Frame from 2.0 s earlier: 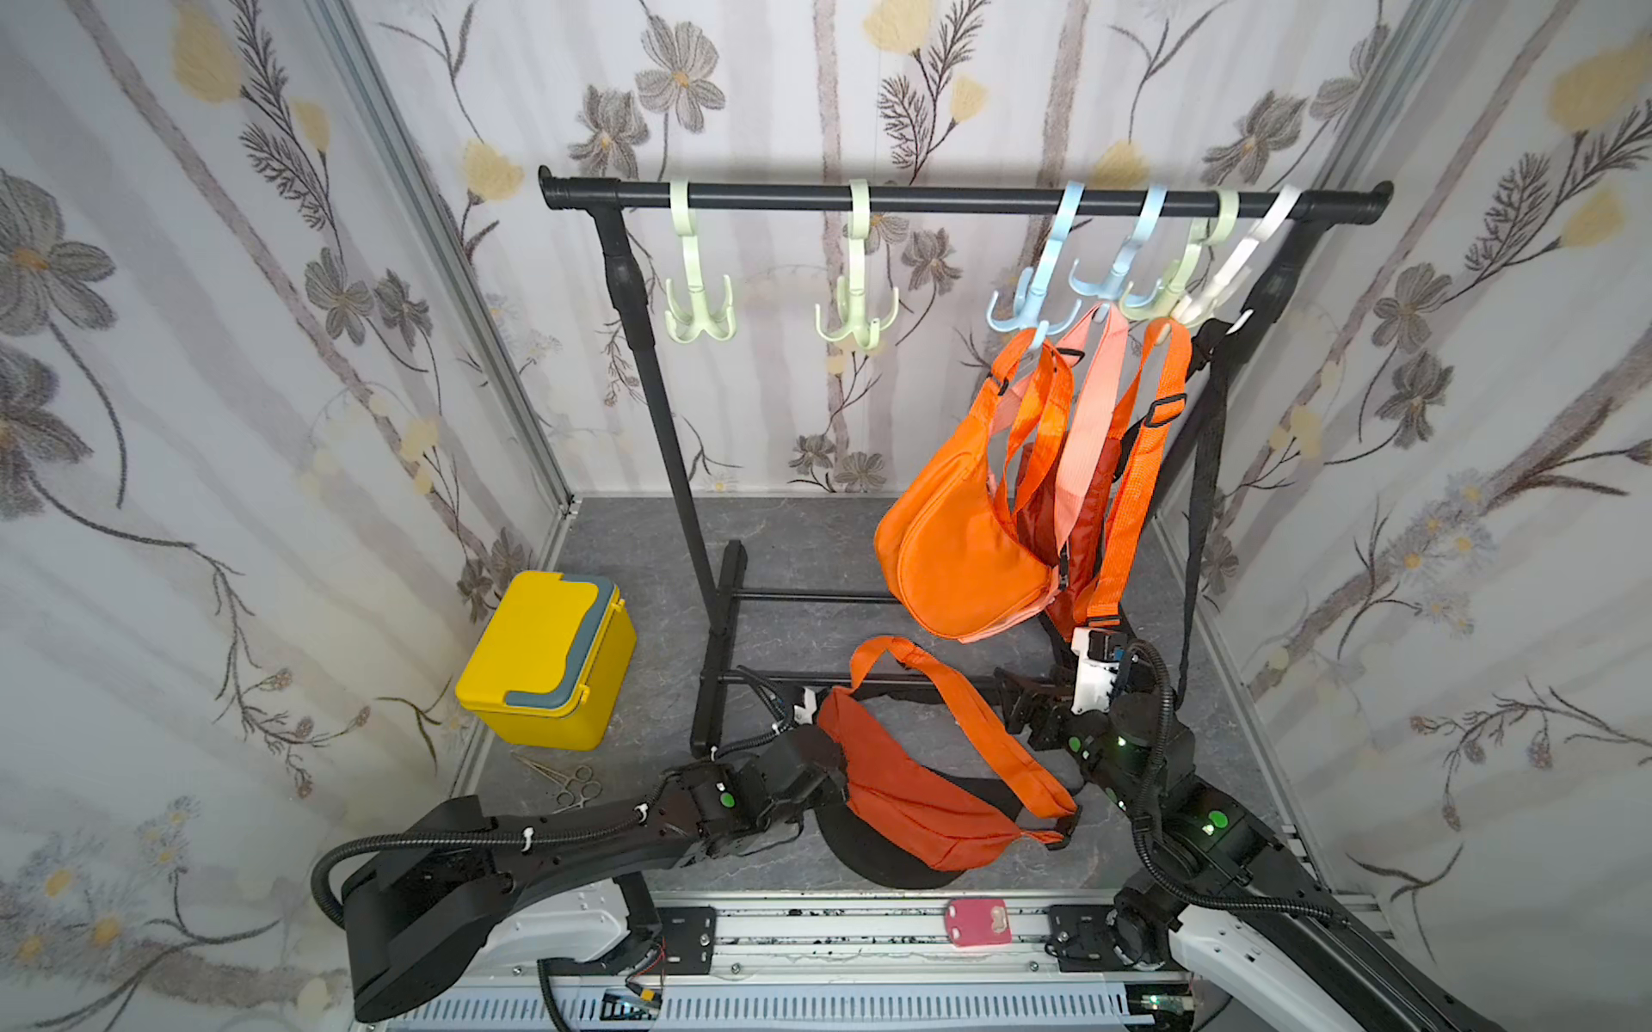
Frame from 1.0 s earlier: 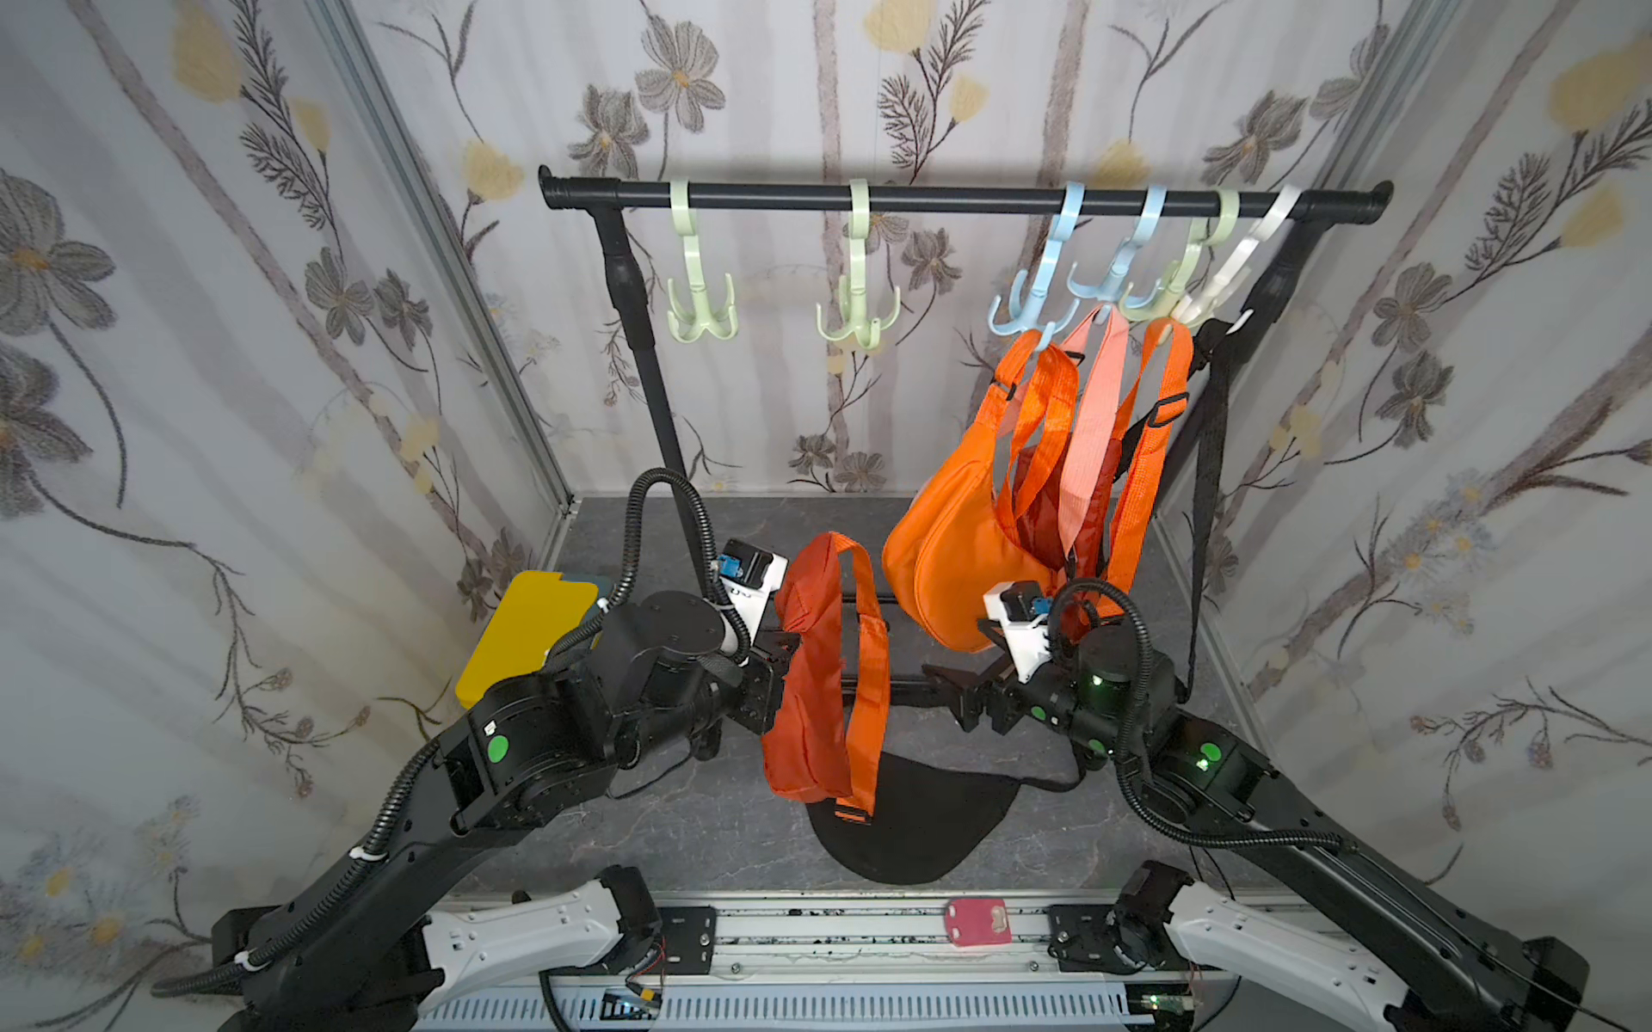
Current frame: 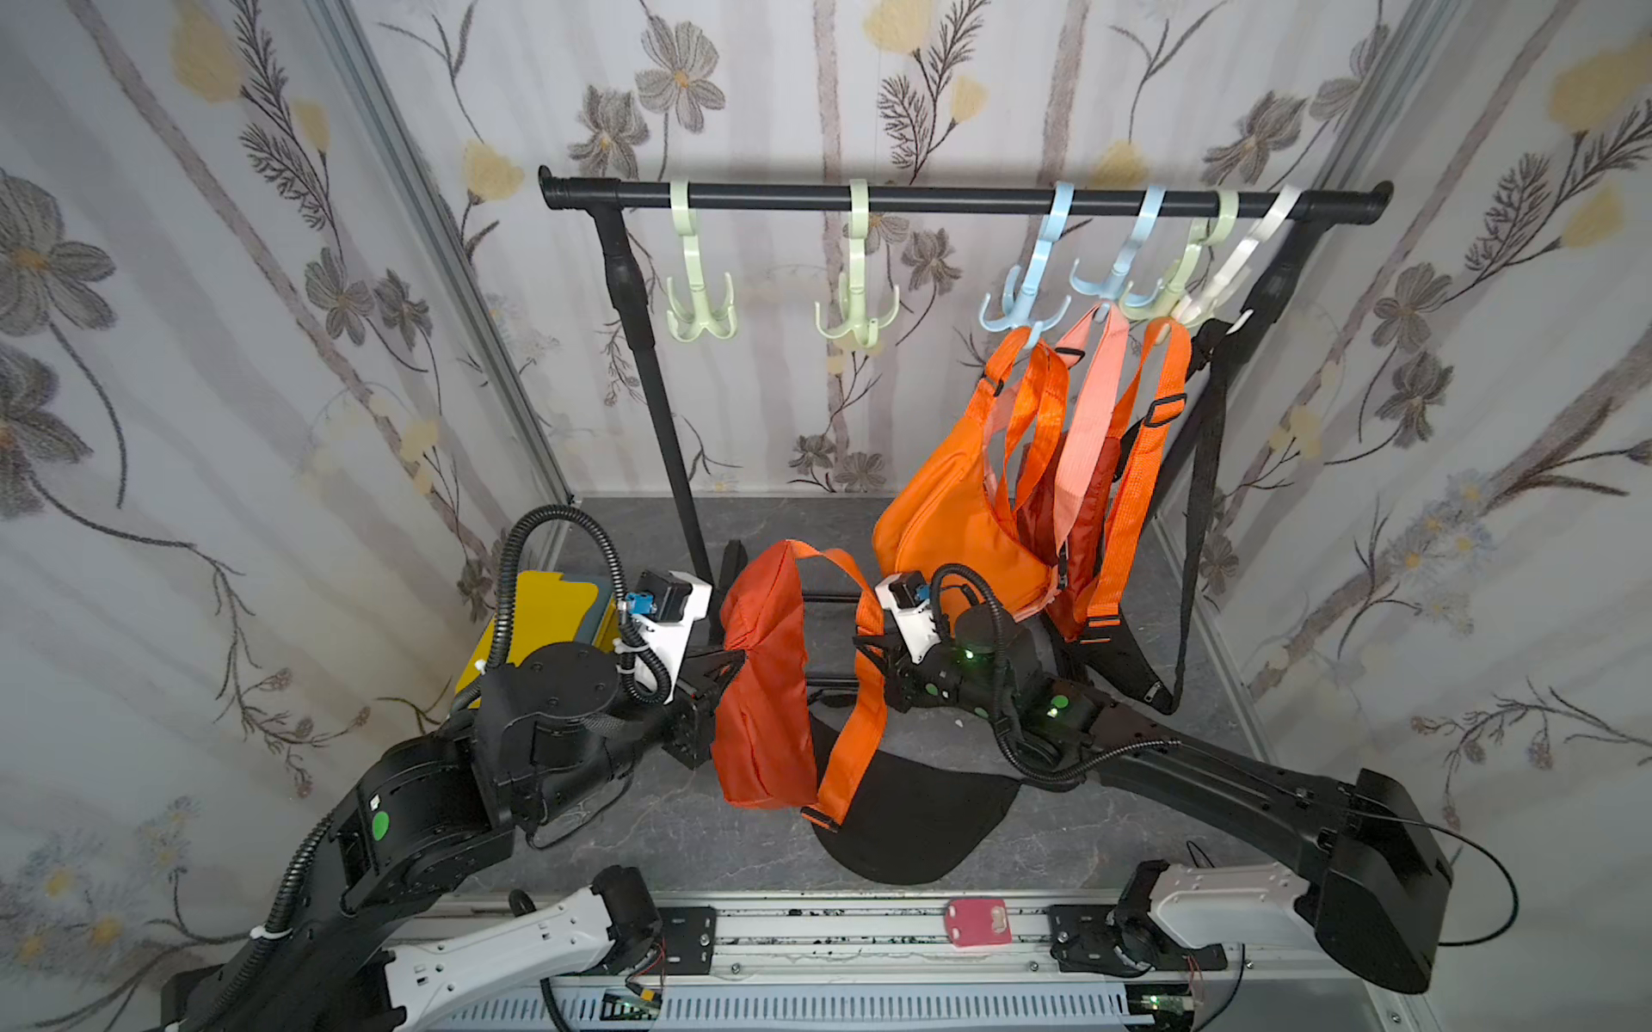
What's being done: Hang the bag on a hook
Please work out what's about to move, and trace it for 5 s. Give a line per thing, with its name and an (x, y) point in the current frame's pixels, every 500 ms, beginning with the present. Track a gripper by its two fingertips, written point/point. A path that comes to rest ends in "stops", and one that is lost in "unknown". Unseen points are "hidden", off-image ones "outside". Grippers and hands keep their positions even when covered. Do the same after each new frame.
dark orange waist bag: (785, 686) (787, 581) (797, 500) (808, 496) (830, 508) (862, 508) (881, 500) (889, 492) (883, 496) (889, 508) (891, 513)
pale green hook: (857, 279) (857, 279) (849, 276) (847, 274) (856, 263) (887, 265) (915, 265) (937, 263) stops
bright orange crescent bag: (965, 516) (978, 531) (973, 524) (971, 526) (977, 529) (990, 533) (1001, 538) (1009, 542) (1013, 542) (1030, 535) (1038, 531)
left gripper: (743, 653)/(738, 663) (715, 577)/(712, 590) (732, 511)/(729, 524) (759, 495)/(757, 510) (785, 497)/(783, 510) (809, 492)/(807, 505) (818, 487)/(828, 496) (775, 471)/(834, 488) (743, 517)/(804, 531) (736, 542)/(786, 552) (726, 425)/(772, 397)
right gripper: (854, 637)/(867, 655) (910, 470)/(919, 483) (908, 348)/(916, 361) (864, 385)/(871, 400) (867, 435)/(877, 448) (900, 444)/(912, 457) (926, 446)/(939, 460) (949, 442)/(961, 460) (950, 470)/(975, 514) (955, 528)/(986, 590) (963, 563)/(996, 633)

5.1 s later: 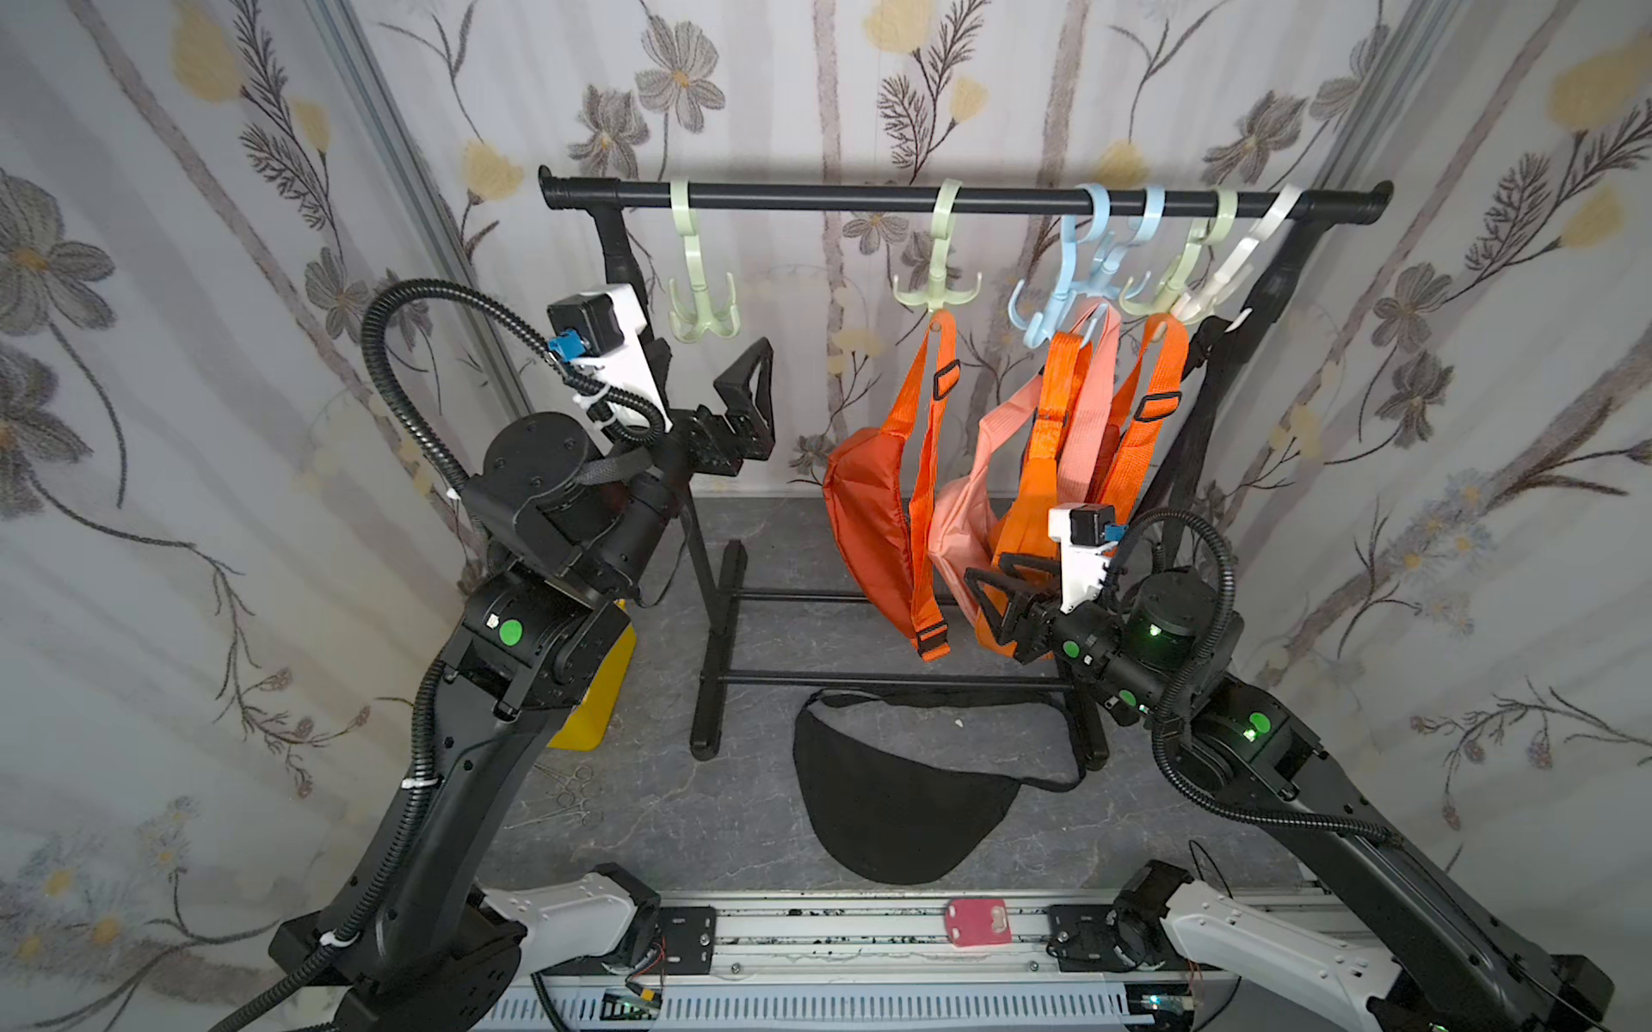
black crescent bag: (909, 805) (909, 805) (909, 805) (909, 805) (909, 805) (909, 805) (909, 805) (915, 796) (922, 788) (887, 762) (825, 725)
pale green hook: (694, 276) (701, 276) (751, 272) (804, 271) stops
left gripper: (723, 382)/(767, 341) (736, 285)/(765, 251) (818, 297)/(848, 276) (853, 326)/(894, 308) (800, 385)/(852, 362) (769, 551)/(813, 537) (800, 787)/(818, 808) (817, 772)/(831, 791) (835, 757)/(844, 775) (817, 739)/(822, 756) (775, 719)/(776, 734)
right gripper: (965, 568)/(999, 640) (969, 576)/(999, 646) (975, 584)/(1003, 652) (969, 585)/(999, 656) (963, 592)/(995, 662) (957, 621)/(987, 679) (950, 679)/(971, 720) (960, 679)/(978, 722) (969, 679)/(986, 724) (940, 680)/(958, 725) (884, 683)/(906, 725)

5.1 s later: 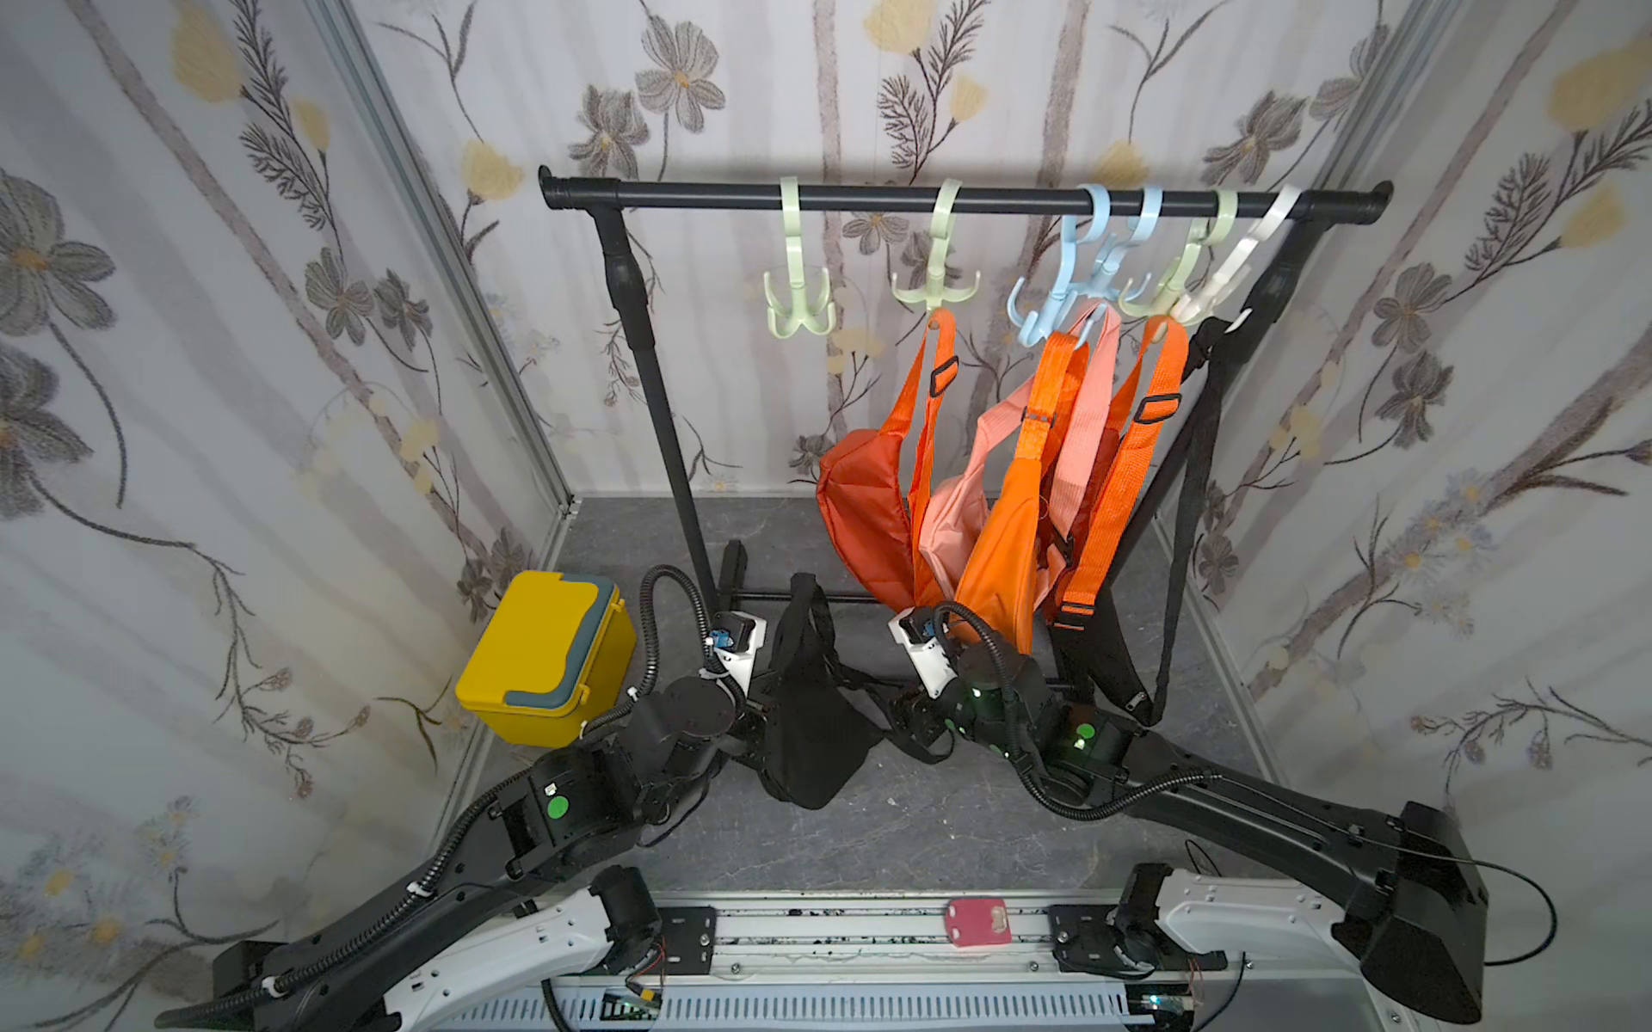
black crescent bag: (813, 717) (790, 722) (782, 722) (751, 777) (725, 821) (723, 823) (723, 823) (723, 823) (727, 817) (755, 789) (785, 669)
left gripper: (767, 715)/(767, 730) (736, 725)/(736, 738) (728, 728)/(728, 743) (727, 715)/(752, 714) (722, 709)/(768, 703) (702, 733)/(746, 759) (710, 722)/(751, 753) (697, 717)/(741, 753) (684, 713)/(738, 721) (703, 659)/(755, 661) (732, 611)/(776, 613)
right gripper: (872, 684)/(896, 725) (823, 671)/(847, 697) (803, 666)/(821, 697) (793, 653)/(824, 687) (777, 657)/(815, 693) (736, 733)/(759, 766) (720, 740)/(743, 766) (720, 751)/(736, 766) (732, 700)/(743, 711) (749, 611)/(759, 621) (759, 519)/(770, 529)

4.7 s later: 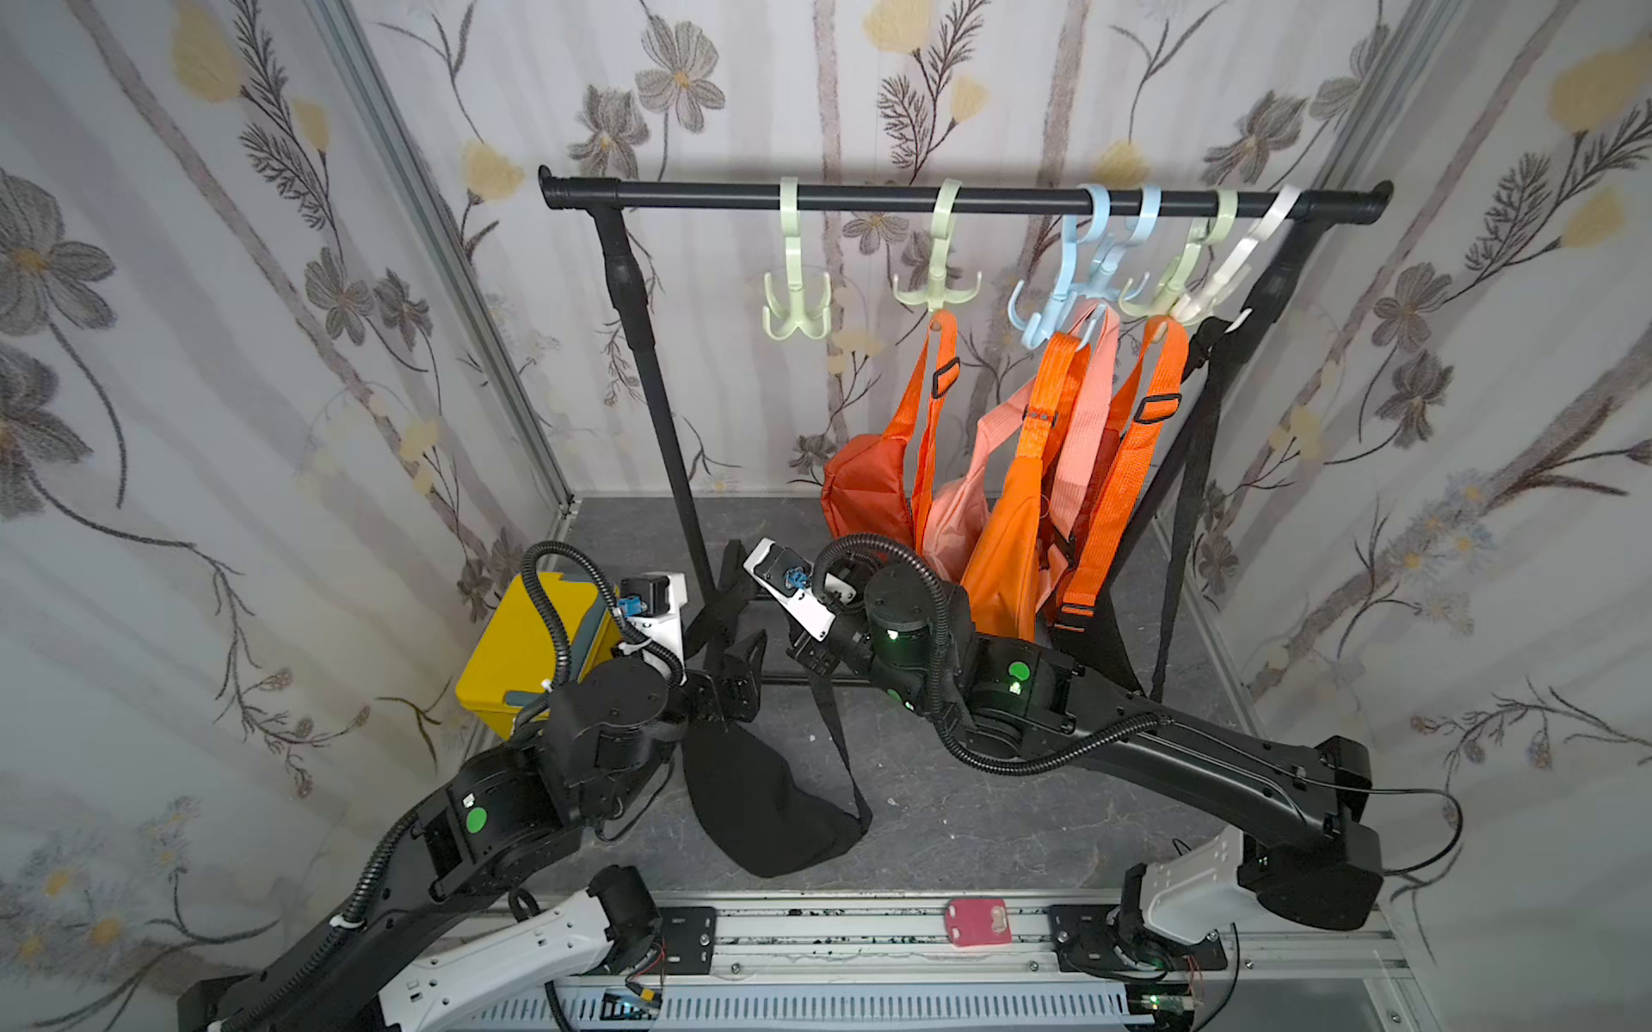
black crescent bag: (769, 774) (795, 599) (779, 635) (774, 591) (778, 551) (788, 562) (798, 573) (804, 553) stops
yellow box with grey handle: (547, 660) (547, 660) (547, 660) (547, 660) (547, 660) (547, 660) (547, 660) (547, 660) (547, 660) (547, 660) (545, 619)
left gripper: (715, 630)/(764, 635) (743, 599)/(785, 599) (692, 554)/(719, 554) (694, 474)/(722, 471) (714, 423)/(745, 417) (731, 435)/(761, 427) (748, 447)/(776, 437) (687, 503)/(732, 492) (652, 560)/(699, 565) (629, 615)/(674, 639) (628, 644)/(665, 654)
right gripper: (756, 573)/(767, 583) (761, 482)/(772, 493) (782, 397)/(792, 407) (809, 329)/(819, 339) (822, 298)/(834, 310) (812, 314)/(829, 331) (802, 330)/(824, 352) (887, 506)/(920, 542) (984, 580)/(996, 624) (1079, 617)/(1059, 668) (1119, 636)/(1088, 684)

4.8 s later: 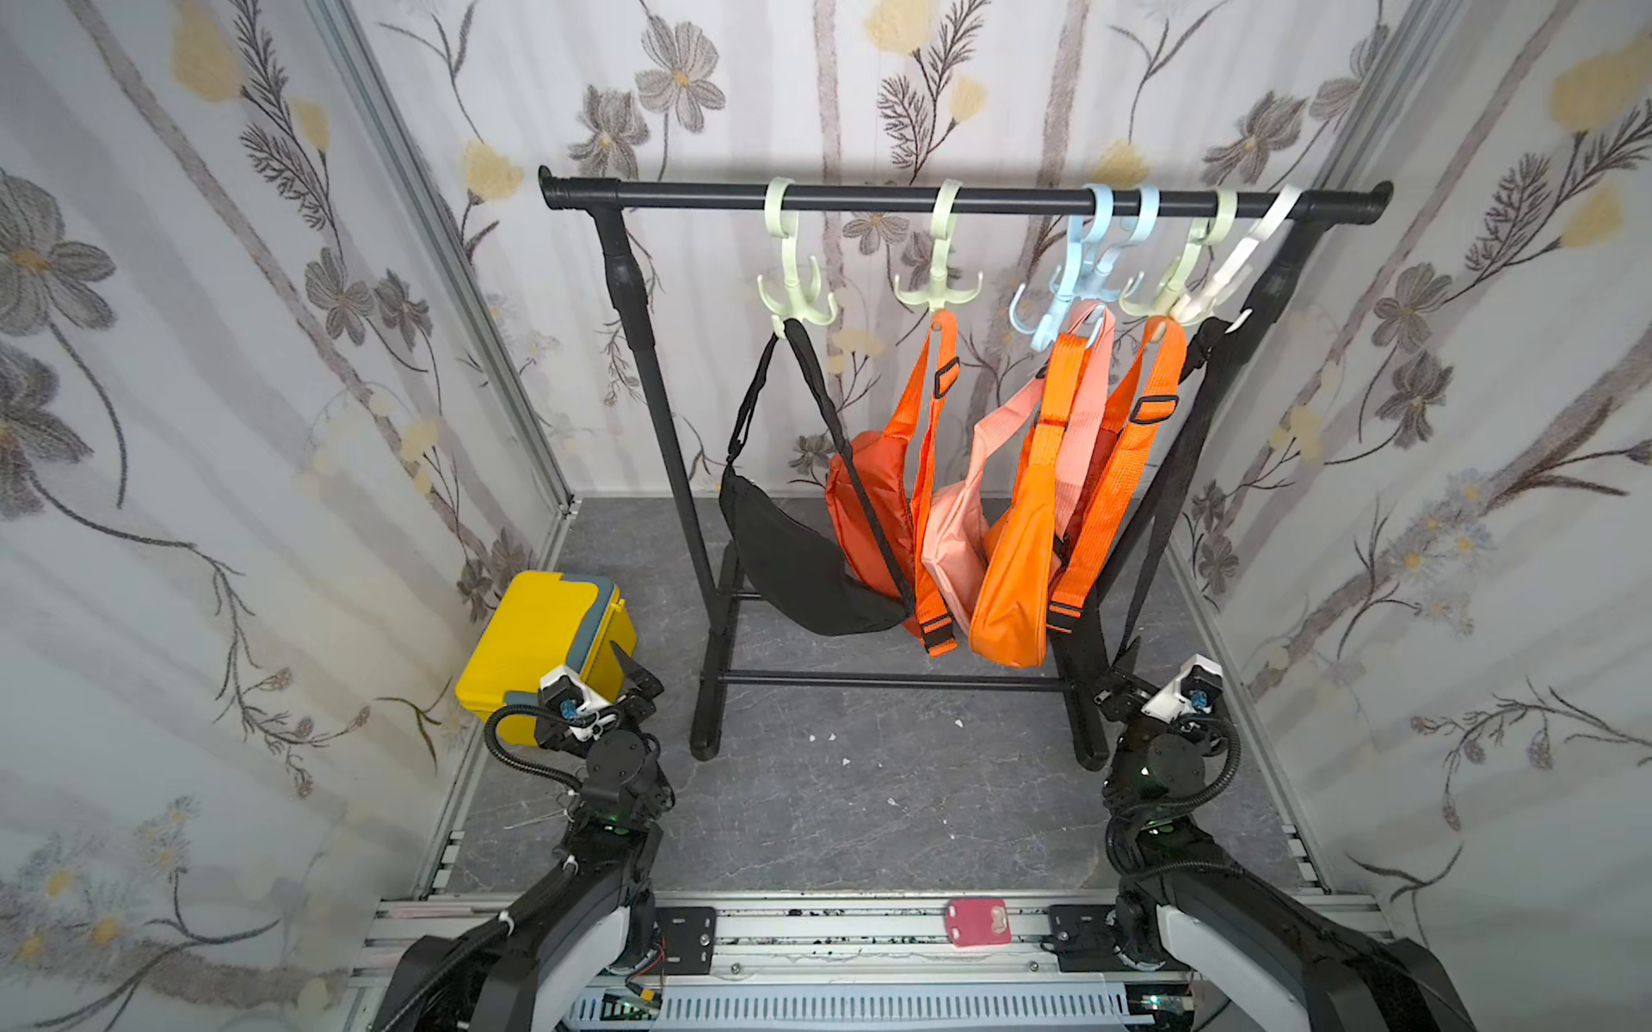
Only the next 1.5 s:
yellow box with grey handle: (547, 660) (542, 556) (544, 542) (545, 542)
left gripper: (614, 648)/(658, 684) (648, 638)/(675, 609) (660, 647)/(688, 613) (663, 648)/(692, 614)
right gripper: (1136, 640)/(1097, 694) (1095, 630)/(1075, 670) stops

